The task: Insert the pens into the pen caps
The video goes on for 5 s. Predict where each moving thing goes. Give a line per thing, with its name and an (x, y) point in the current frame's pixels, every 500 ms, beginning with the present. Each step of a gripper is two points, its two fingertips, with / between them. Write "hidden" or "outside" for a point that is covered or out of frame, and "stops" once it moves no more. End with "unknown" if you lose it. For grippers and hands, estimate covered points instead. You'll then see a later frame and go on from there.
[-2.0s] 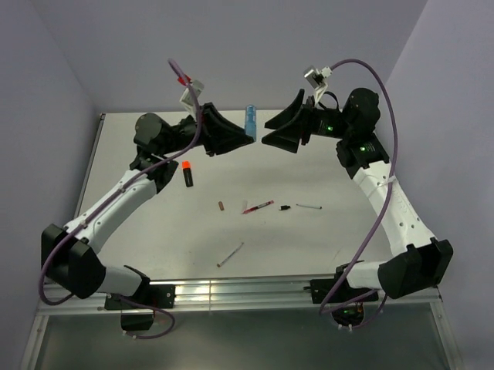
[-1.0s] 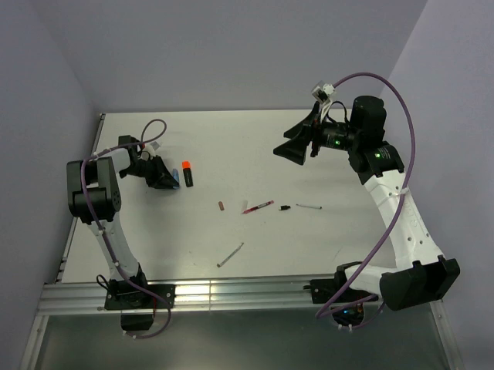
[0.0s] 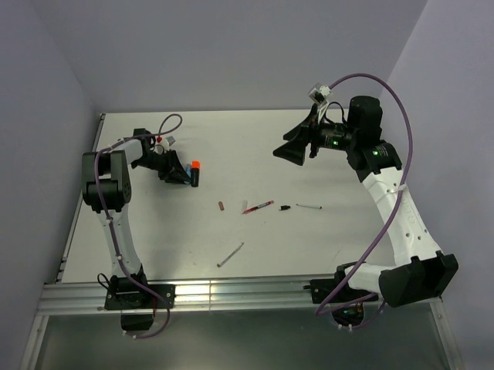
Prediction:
white marker with brown tip: (230, 254) (230, 254) (230, 254) (230, 254) (230, 254) (230, 254) (239, 226) (248, 150) (259, 150) (261, 142) (262, 143)
robot's left gripper: (187, 183)/(190, 181) (179, 184)/(190, 177) (158, 164)/(178, 162) (215, 206)/(225, 220) (227, 243)/(233, 256) (232, 248)/(234, 254) (243, 222)/(244, 223) (250, 145)/(251, 145) (260, 144)/(260, 144) (261, 138)/(262, 138) (262, 139)/(263, 139)
robot's right gripper: (274, 151)/(283, 137) (275, 150)/(285, 134) (283, 153)/(299, 136) (314, 170)/(336, 161) (328, 169)/(351, 165) (329, 169)/(352, 165) (327, 158)/(348, 154) (295, 154)/(307, 145) (261, 164)/(268, 153) (256, 165)/(259, 160) (256, 163)/(256, 162)

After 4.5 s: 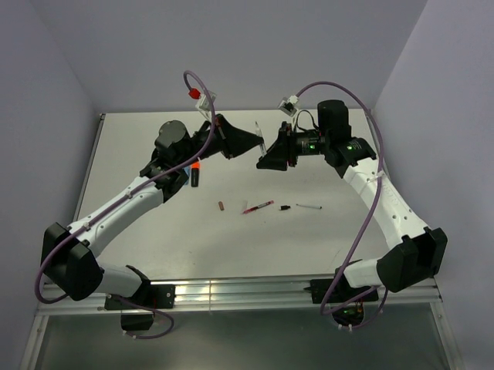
white marker with brown tip: (261, 142) (263, 143) (273, 152) (302, 148) (304, 150) (304, 151) (302, 150) (295, 155) (266, 178) (251, 194) (250, 195)
brown pen cap: (221, 206) (221, 206) (221, 206) (221, 206) (221, 206) hidden hidden hidden (226, 181) (230, 182) (232, 182)
robot's left gripper: (261, 138)/(262, 138) (262, 139)/(263, 139) (228, 131)/(240, 136) (212, 189)/(223, 190) (215, 207)/(222, 207) (218, 207)/(225, 207) (220, 206)/(221, 206) (216, 160)/(216, 160) (224, 179)/(224, 180) (229, 179)/(228, 180) (230, 180)/(230, 181)
robot's right gripper: (256, 165)/(259, 160) (256, 163)/(256, 162) (267, 170)/(268, 169) (295, 166)/(298, 164) (298, 167)/(301, 166) (299, 169)/(302, 168) (298, 170)/(300, 169) (289, 171)/(291, 170) (263, 199)/(264, 197) (255, 214)/(256, 211) (255, 215)/(255, 212)

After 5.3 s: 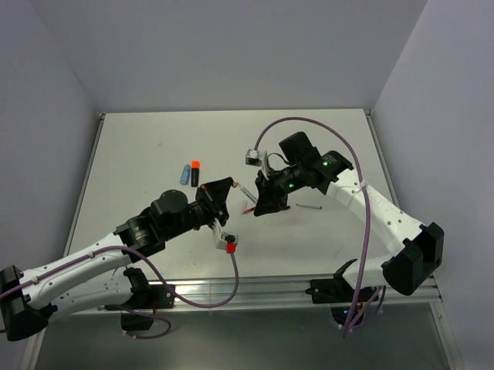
white marker with brown tip: (249, 195) (250, 195) (250, 195) (250, 195) (250, 195) (250, 195) (251, 196) (251, 196) (247, 190) (244, 184) (246, 168)
brown pen cap: (233, 183) (233, 182) (234, 180) (235, 179) (235, 180) (236, 180) (236, 182) (235, 183) (233, 178) (231, 172) (235, 156)
robot's left gripper: (231, 180)/(231, 181) (231, 180)/(231, 181) (232, 177)/(232, 178) (233, 176)/(233, 177) (232, 177)/(232, 178) (234, 177)/(234, 178) (233, 177)/(233, 178) (234, 181)/(234, 182) (234, 183)/(234, 184) (233, 179)/(233, 180) (244, 190)/(238, 193)
robot's right gripper: (254, 214)/(255, 212) (255, 215)/(256, 212) (256, 214)/(257, 212) (256, 214)/(257, 212) (257, 215)/(257, 212) (257, 215)/(257, 212) (257, 215)/(257, 212) (257, 215)/(258, 213) (255, 214)/(256, 212) (252, 210)/(253, 208) (246, 192)/(246, 189)

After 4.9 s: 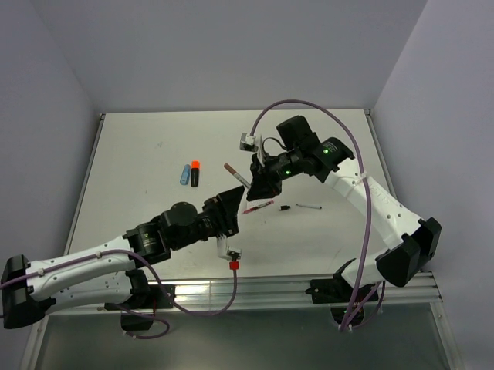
white marker with brown tip: (242, 180) (257, 142) (267, 141) (257, 145) (252, 146) (252, 146) (252, 147) (252, 148) (252, 149) (253, 145) (253, 141)
brown pen cap: (229, 168) (249, 128) (262, 125) (252, 130) (248, 131) (248, 131) (247, 132) (246, 133) (246, 133) (246, 130) (246, 126)
robot's left gripper: (243, 187)/(239, 189) (237, 189)/(231, 201) (205, 95)/(227, 118) (231, 100)/(238, 106) (247, 114)/(251, 117) (253, 121)/(255, 124) (253, 123)/(254, 124) (251, 117)/(252, 116) (254, 128)/(255, 128) (254, 118)/(255, 118) (255, 118)/(256, 118)
robot's right gripper: (247, 198)/(247, 196) (257, 155)/(258, 152) (262, 163)/(263, 160) (252, 168)/(253, 166) (249, 168)/(249, 166) (248, 168)/(249, 166) (248, 168)/(248, 167) (245, 162)/(246, 161) (250, 171)/(250, 170) (250, 161)/(251, 160) (250, 160)/(251, 158)

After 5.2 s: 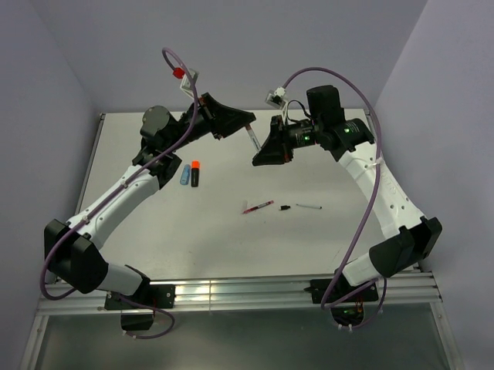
white marker with brown tip: (253, 139) (253, 136) (251, 132) (249, 128) (248, 126) (247, 123) (247, 119) (246, 116) (249, 104) (251, 93) (247, 96)
brown pen cap: (246, 124) (246, 121) (244, 118) (242, 113) (241, 111) (240, 107) (241, 103) (240, 101) (244, 88) (248, 75) (243, 79)
robot's left gripper: (256, 119)/(256, 119) (256, 115)/(257, 115) (251, 111)/(252, 111) (249, 106)/(250, 105) (251, 108)/(252, 108) (250, 101)/(251, 101) (249, 101)/(251, 101) (248, 102)/(249, 102) (249, 105)/(253, 106) (242, 108)/(252, 109) (239, 99)/(249, 99)
robot's right gripper: (252, 160)/(252, 158) (252, 156)/(253, 154) (251, 152)/(252, 150) (246, 148)/(248, 146) (248, 149)/(249, 147) (243, 144)/(242, 142) (244, 139)/(245, 137) (245, 140)/(246, 138) (245, 118)/(247, 116) (247, 110)/(249, 109) (241, 117)/(243, 115)

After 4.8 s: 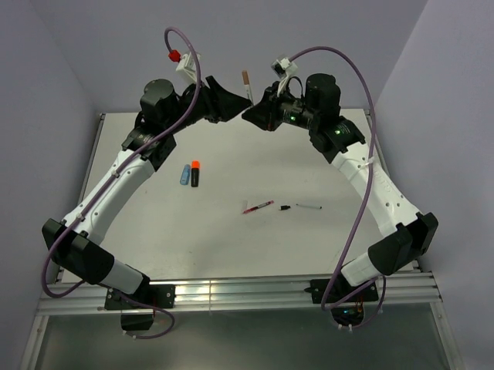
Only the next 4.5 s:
white marker with brown tip: (249, 95) (244, 98) (225, 112) (191, 147) (178, 172) stops
brown pen cap: (245, 77) (239, 82) (222, 96) (196, 115) hidden hidden (181, 160) stops
robot's left gripper: (239, 101)/(250, 101) (242, 97)/(251, 98) (237, 106)/(238, 106) (190, 155)/(190, 155) (180, 171)/(181, 171) (178, 171)/(179, 171) (177, 171)/(180, 171) (174, 168)/(179, 167) (182, 111)/(195, 116) (257, 184)/(262, 193)
robot's right gripper: (242, 115)/(245, 113) (237, 119)/(240, 117) (237, 132)/(250, 121) (277, 152)/(297, 141) (279, 156)/(299, 146) (279, 156)/(299, 146) (279, 156)/(300, 145) (280, 155)/(300, 145) (291, 154)/(312, 143) (325, 150)/(348, 146)

